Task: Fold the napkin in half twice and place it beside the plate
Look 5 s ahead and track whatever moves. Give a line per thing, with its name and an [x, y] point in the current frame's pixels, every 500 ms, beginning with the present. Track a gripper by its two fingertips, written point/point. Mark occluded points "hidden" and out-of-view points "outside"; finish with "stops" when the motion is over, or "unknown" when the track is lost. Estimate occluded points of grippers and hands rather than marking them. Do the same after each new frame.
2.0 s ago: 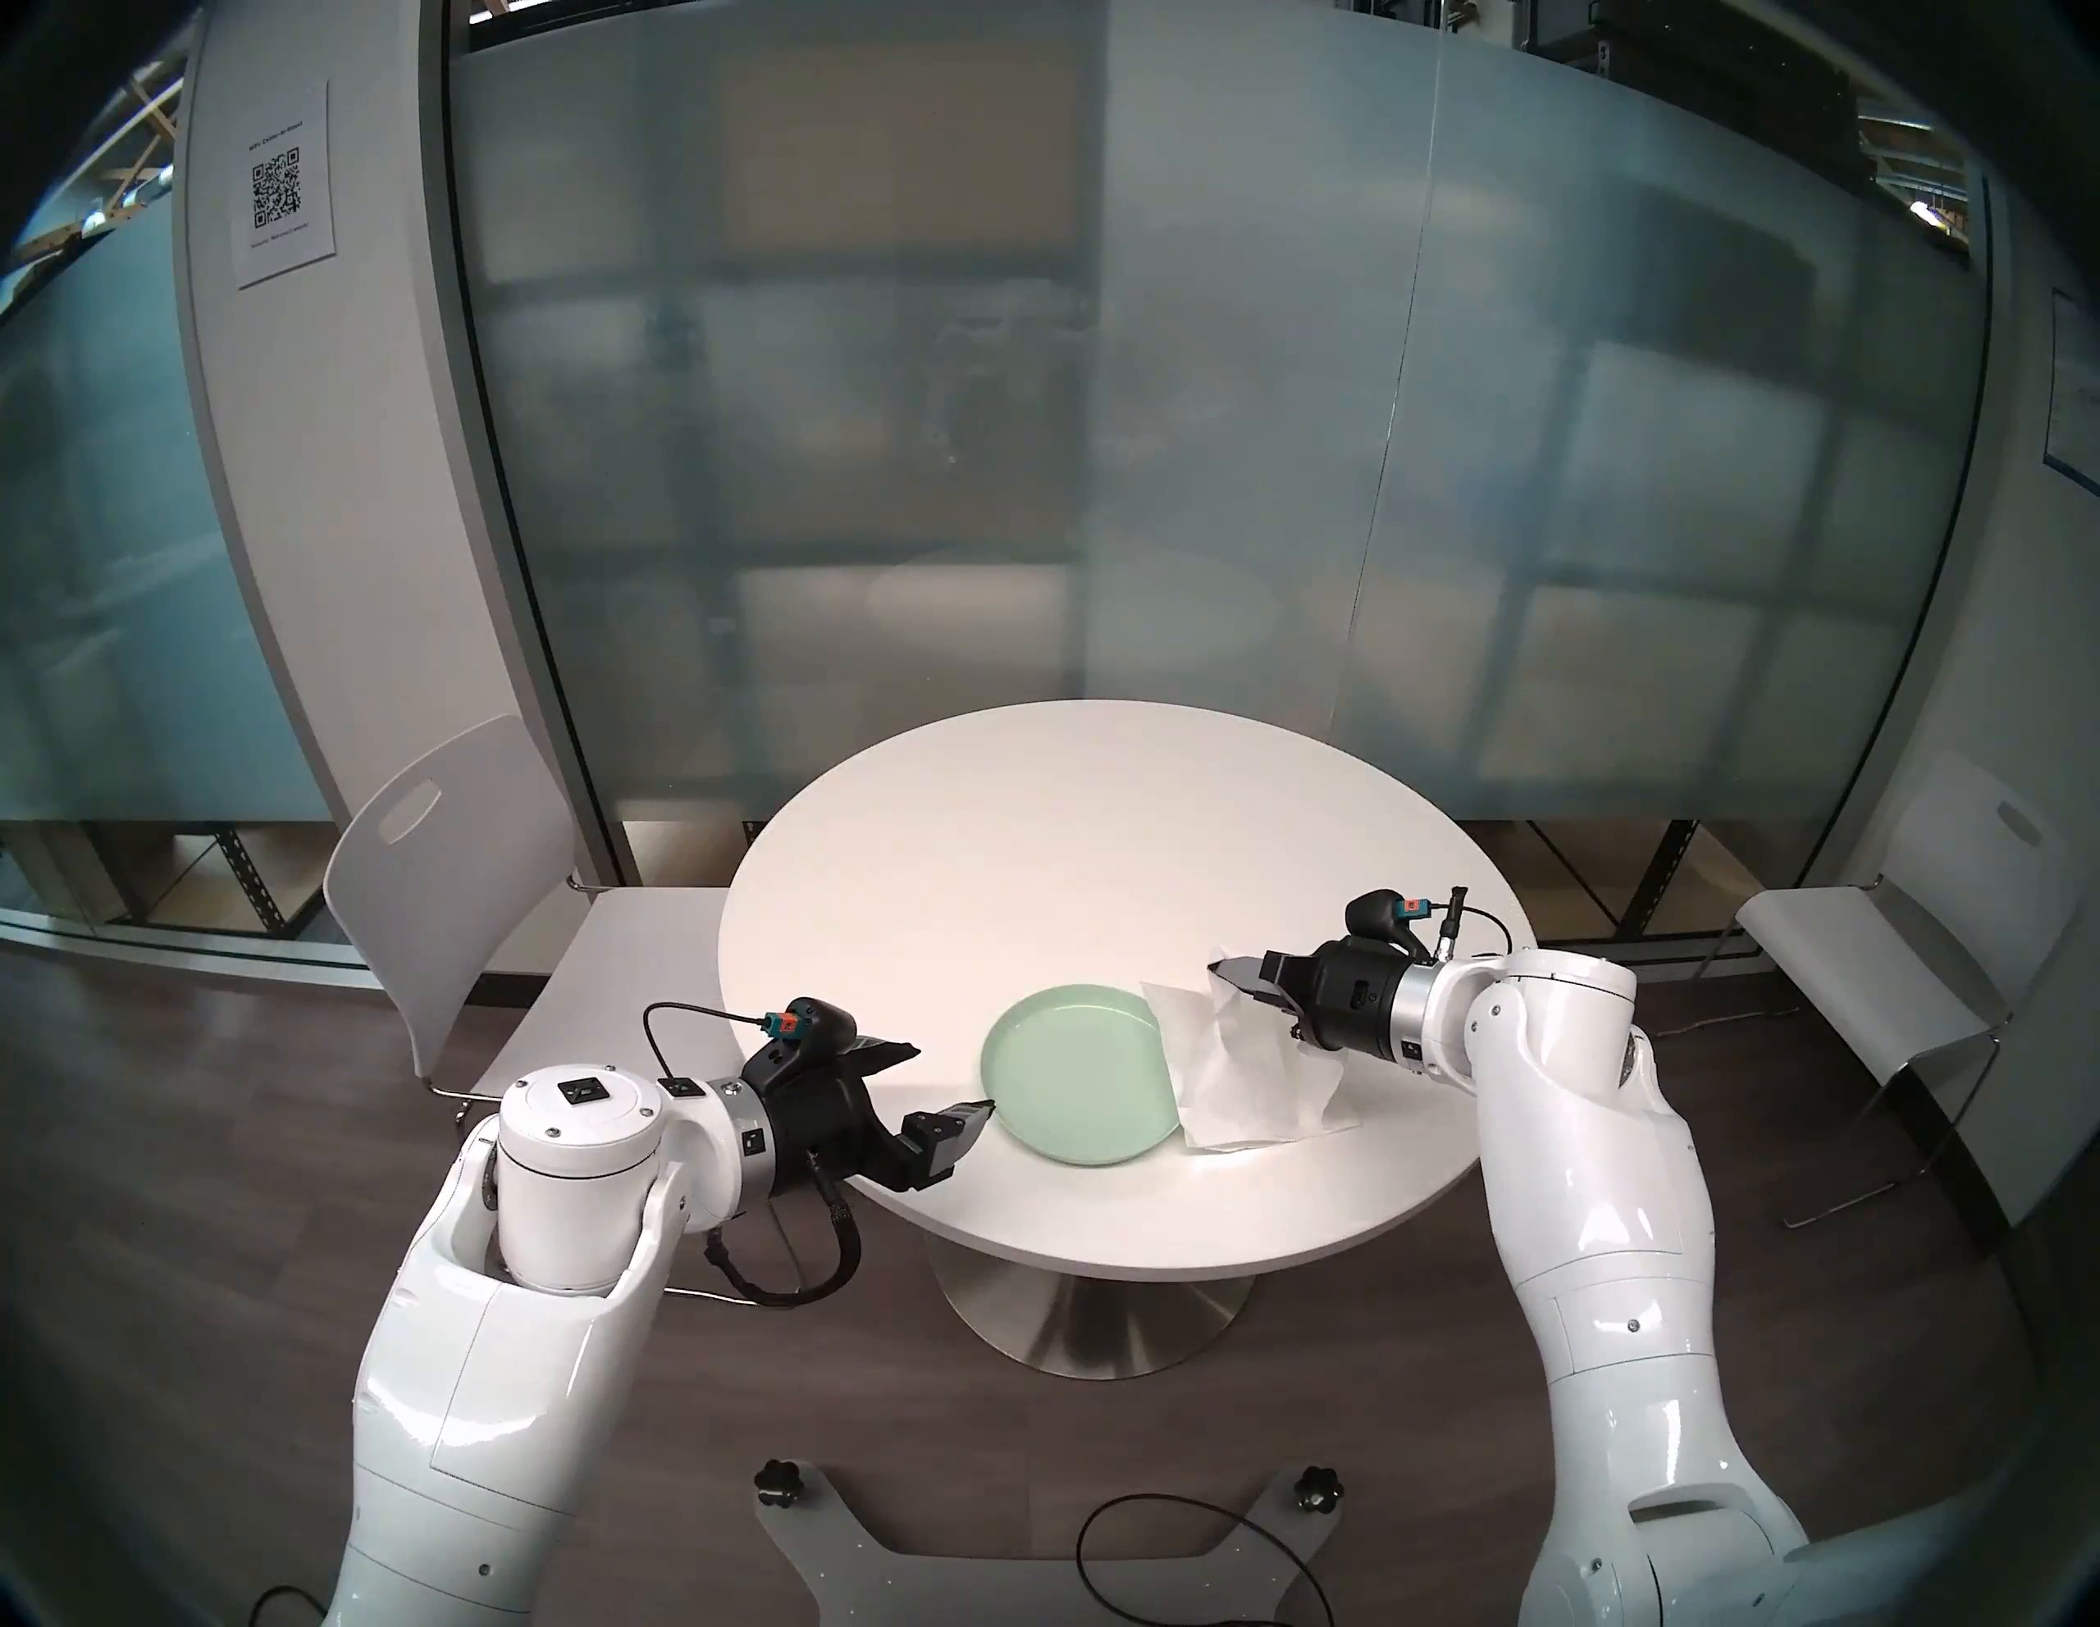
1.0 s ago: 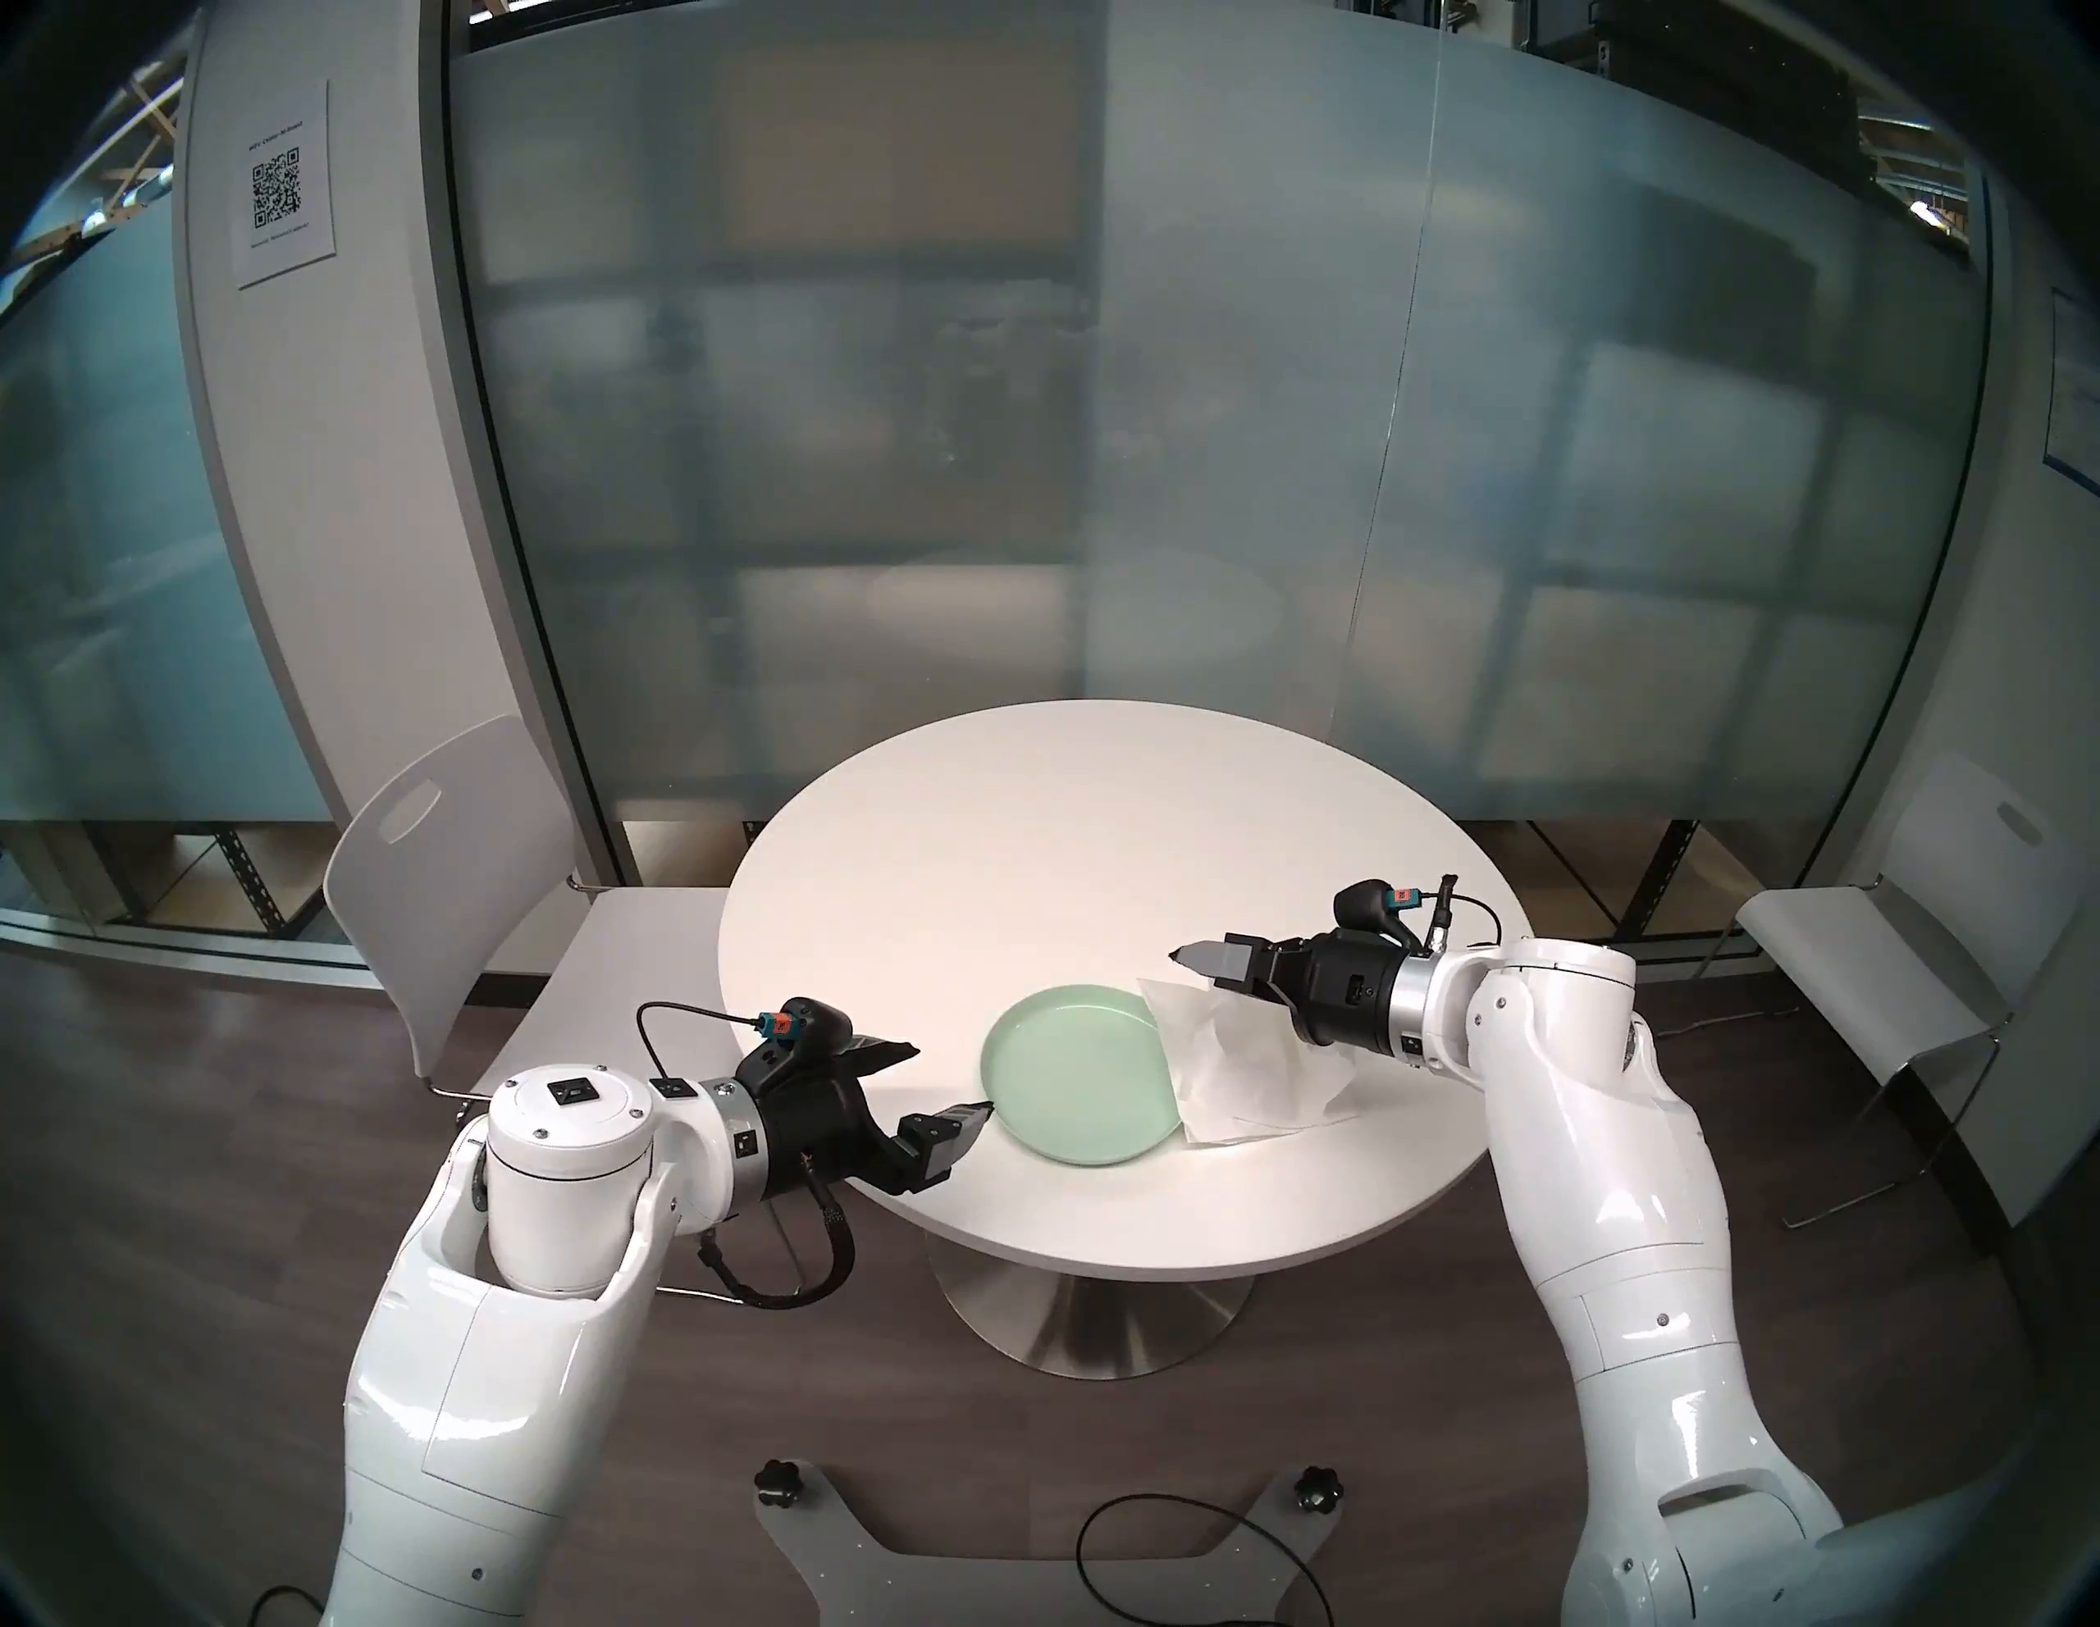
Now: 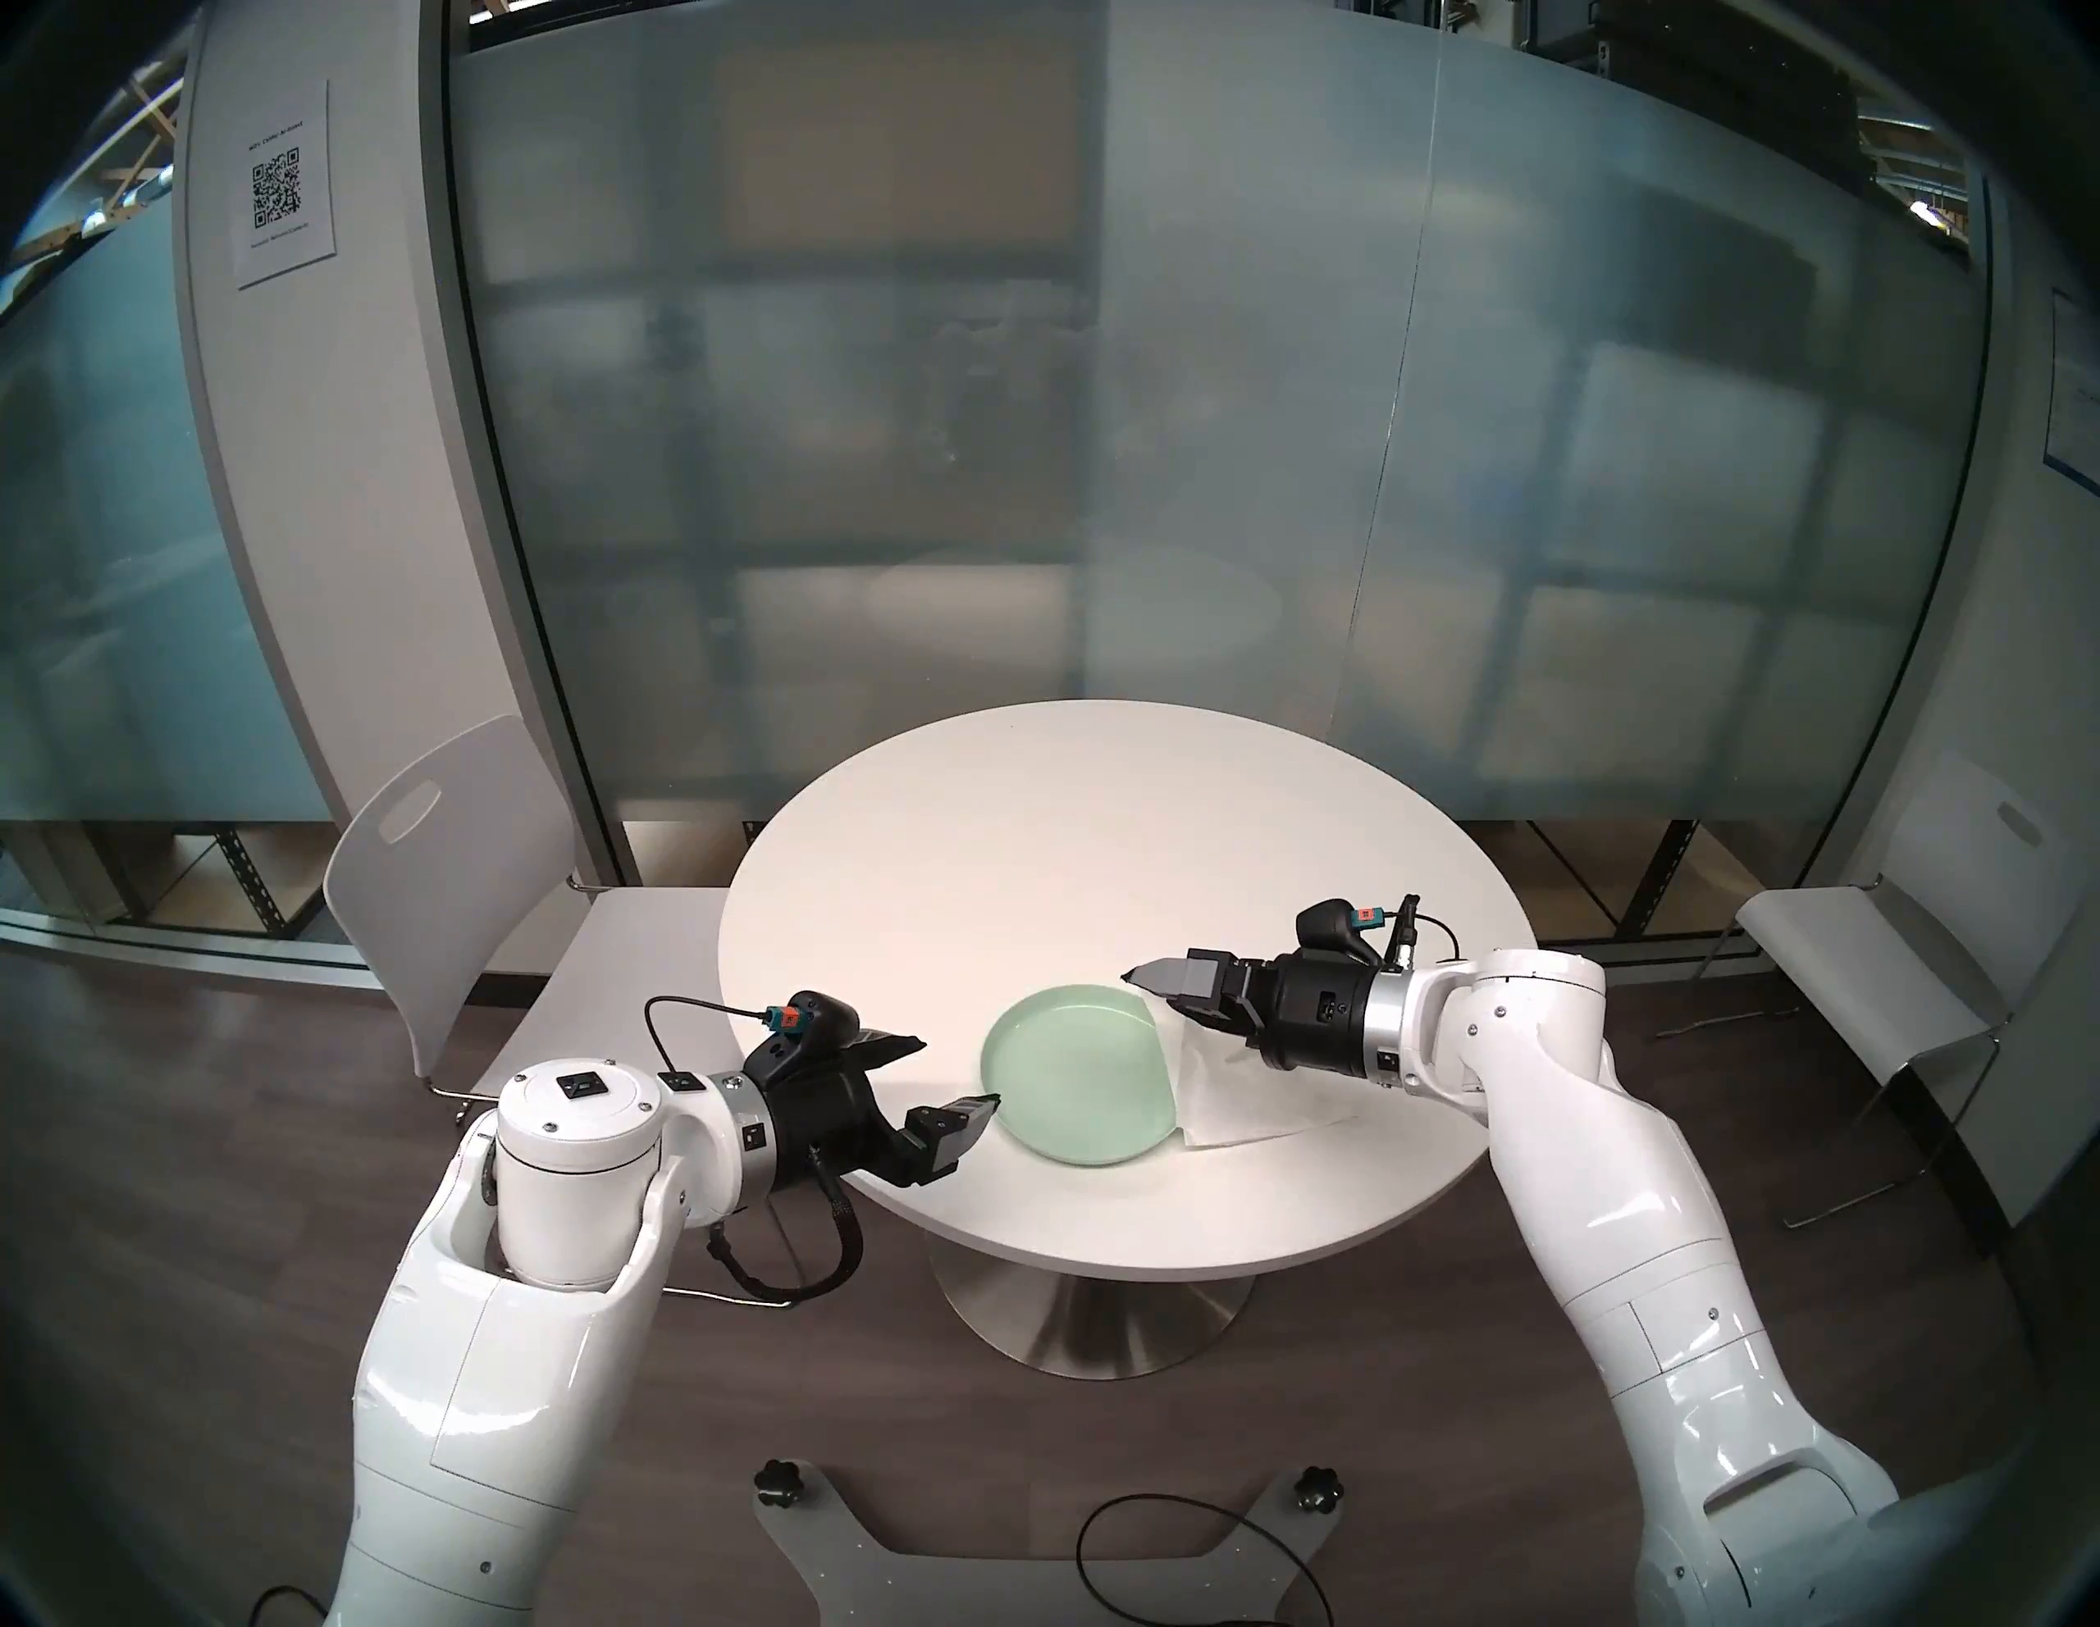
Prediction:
white napkin: [1237, 1060] [1237, 1060] [1237, 1060] [1237, 1060] [1237, 1060] [1237, 1060] [1237, 1060] [1237, 1060] [1255, 1066] [1276, 1079] [1276, 1079]
robot's left gripper: [921, 1043]/[994, 1092] [917, 1042]/[990, 1092] [927, 1046]/[999, 1097] [915, 1035]/[990, 1083] [893, 1018]/[973, 1067] [892, 997]/[974, 1046] [898, 991]/[980, 1040] [893, 988]/[975, 1037] [894, 982]/[977, 1031] [905, 981]/[986, 1031] [911, 978]/[992, 1029]
robot's right gripper: [1169, 1002]/[1128, 977] [1177, 986]/[1134, 956] [1226, 978]/[1176, 954] [1279, 966]/[1253, 963] [1268, 1018]/[1255, 1019] [1253, 1051]/[1240, 1053] [1239, 1066]/[1227, 1068] [1238, 1084]/[1225, 1087] [1265, 1097]/[1252, 1100] [1302, 1122]/[1289, 1123] [1321, 1114]/[1308, 1116]

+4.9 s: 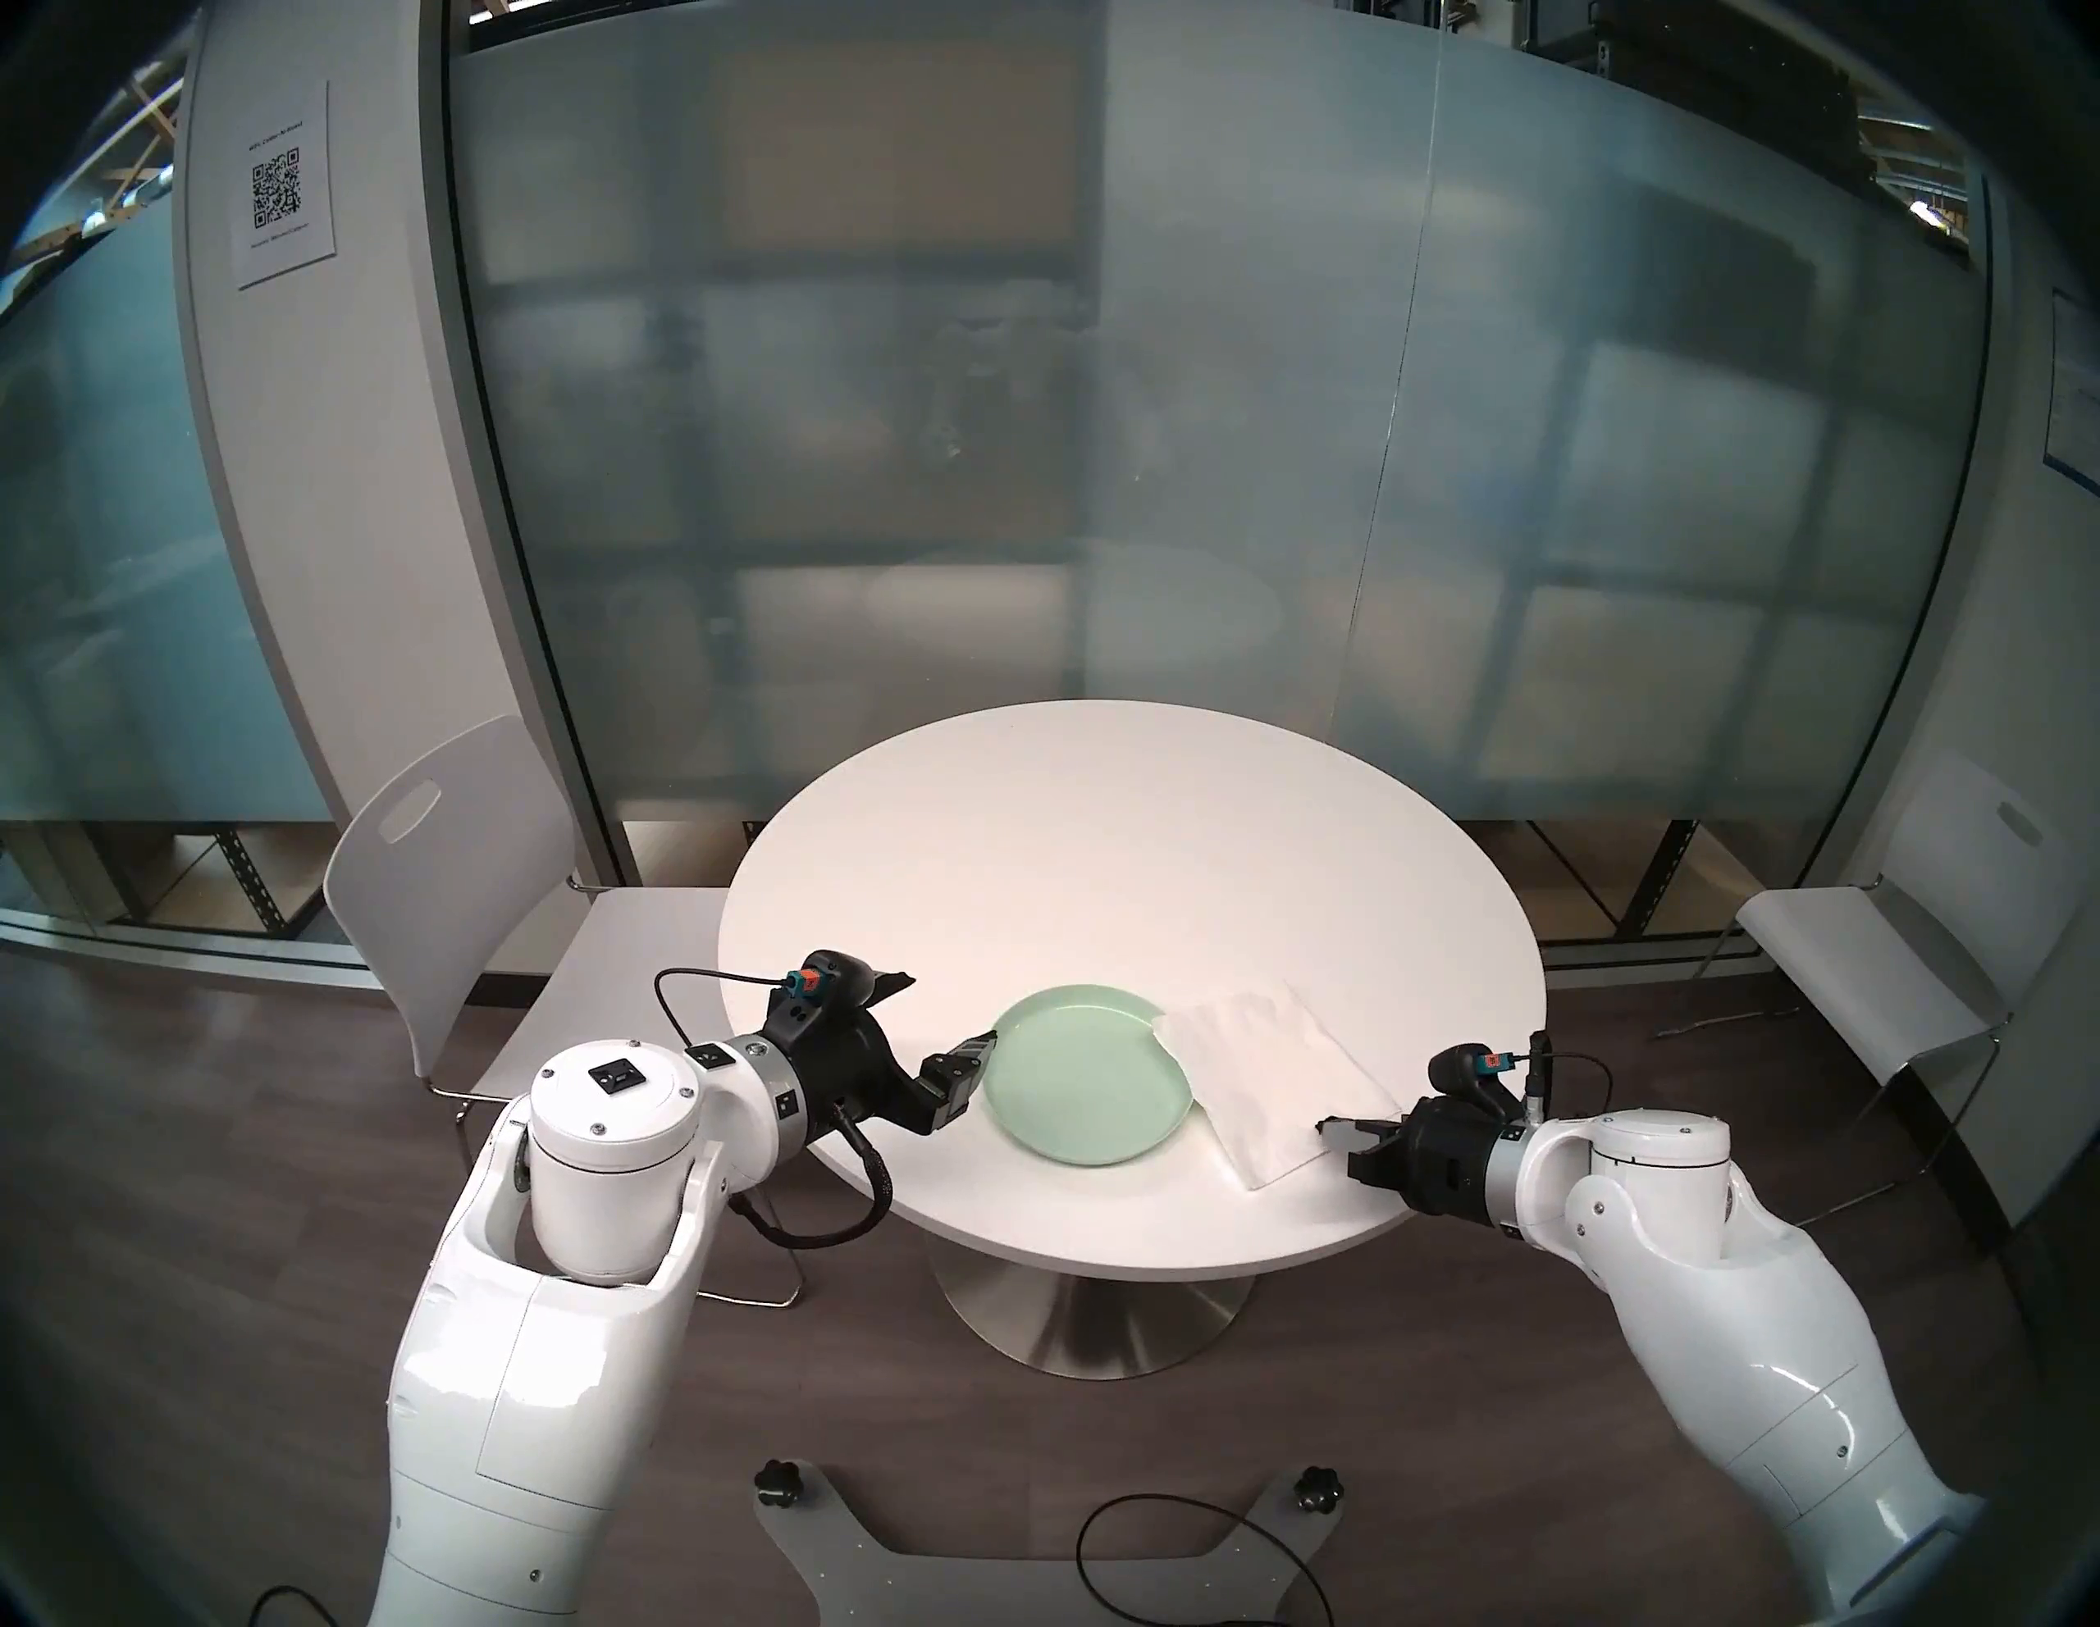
robot's left gripper: [911, 979]/[992, 1029] [910, 974]/[991, 1024] [891, 980]/[974, 1029] [896, 980]/[978, 1028] [907, 978]/[989, 1026] [901, 972]/[982, 1020] [899, 970]/[980, 1019] [914, 895]/[1001, 944] [924, 832]/[1020, 881] stops
robot's right gripper: [1324, 1123]/[1311, 1124] [1299, 1075]/[1286, 1077] [1257, 1090]/[1245, 1092] [1270, 1100]/[1258, 1103] [1310, 1106]/[1297, 1108] [1326, 1097]/[1313, 1098] [1318, 1072]/[1305, 1074] [1364, 974]/[1347, 977] [1406, 980]/[1383, 982] [1418, 987]/[1377, 990] [1434, 980]/[1358, 986]

